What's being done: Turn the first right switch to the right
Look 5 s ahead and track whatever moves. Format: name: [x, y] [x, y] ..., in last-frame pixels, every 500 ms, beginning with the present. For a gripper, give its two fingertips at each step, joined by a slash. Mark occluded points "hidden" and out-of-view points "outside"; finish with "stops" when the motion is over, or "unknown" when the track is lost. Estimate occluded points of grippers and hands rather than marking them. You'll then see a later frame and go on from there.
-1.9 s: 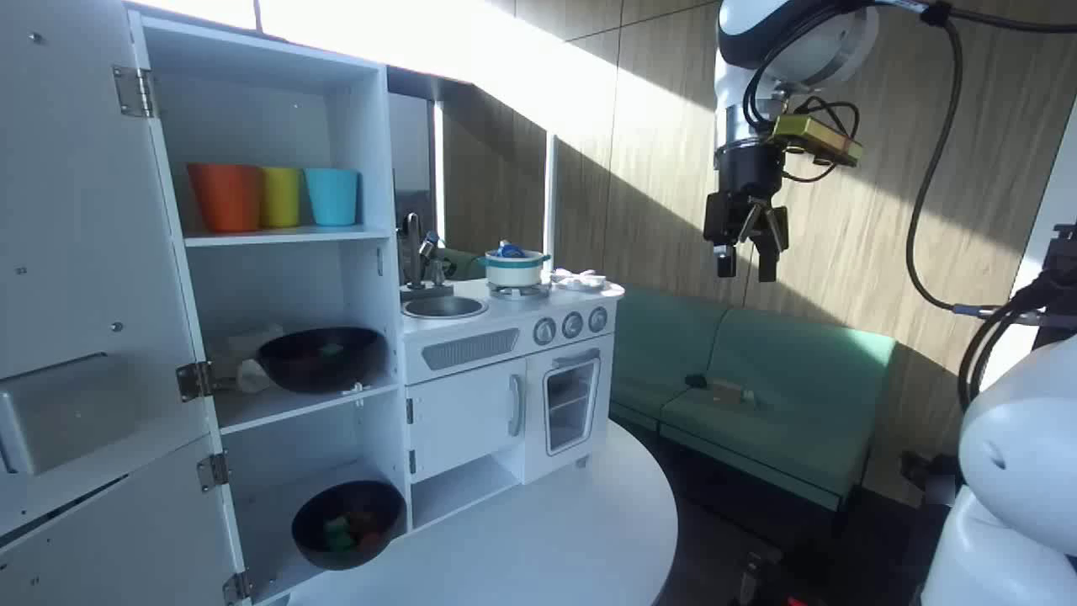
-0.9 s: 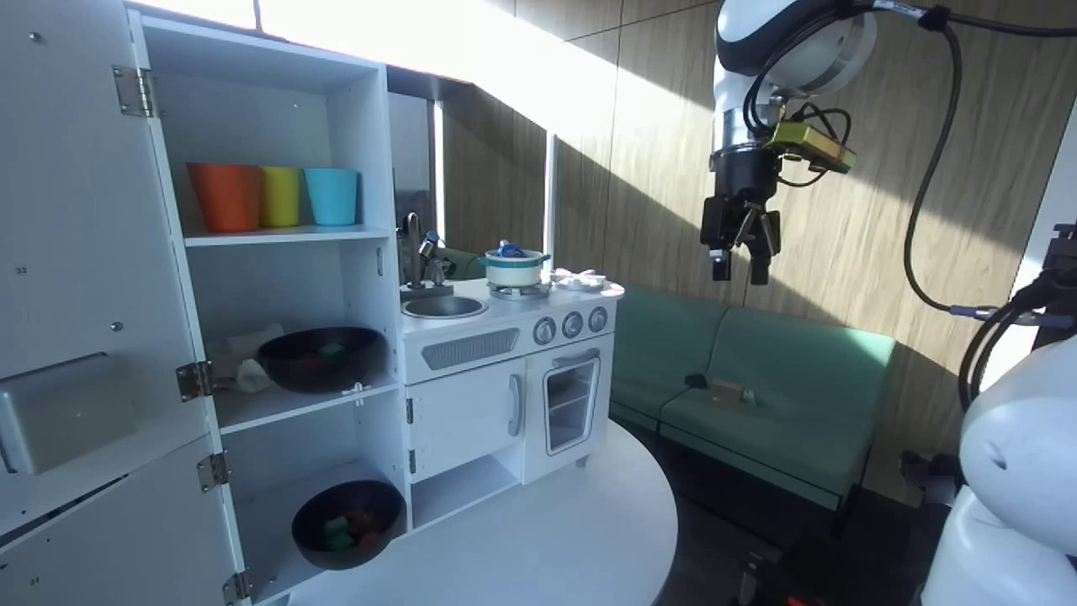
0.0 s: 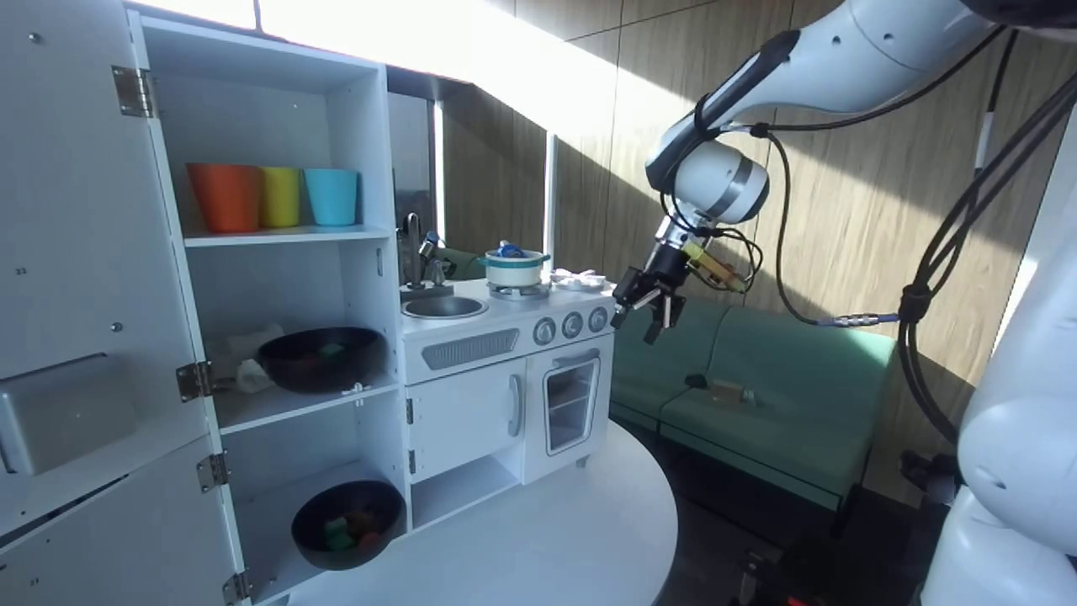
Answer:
gripper: [648, 341]/[617, 326] [634, 348]/[601, 333] [635, 339]/[600, 328] [628, 329]/[593, 321] [631, 327]/[597, 321] [631, 333]/[597, 326] [643, 318]/[609, 311] [644, 332]/[611, 331] [635, 320]/[604, 321] [621, 312]/[591, 314] [616, 313]/[586, 317]

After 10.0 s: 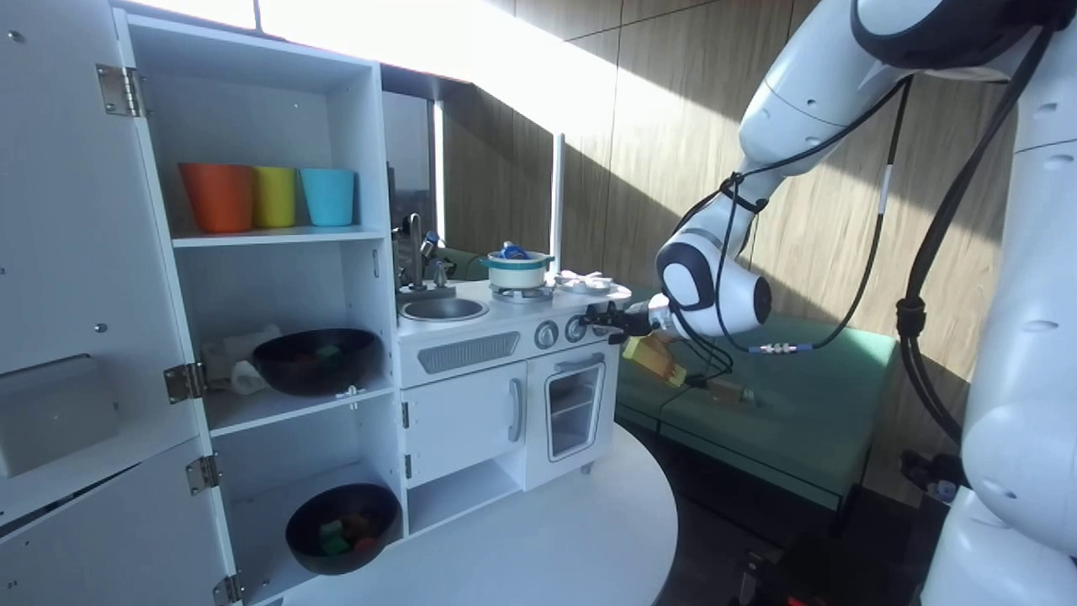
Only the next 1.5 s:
gripper: [609, 337]/[582, 320] [665, 315]/[632, 309] [694, 322]/[661, 331] [671, 337]/[641, 356]

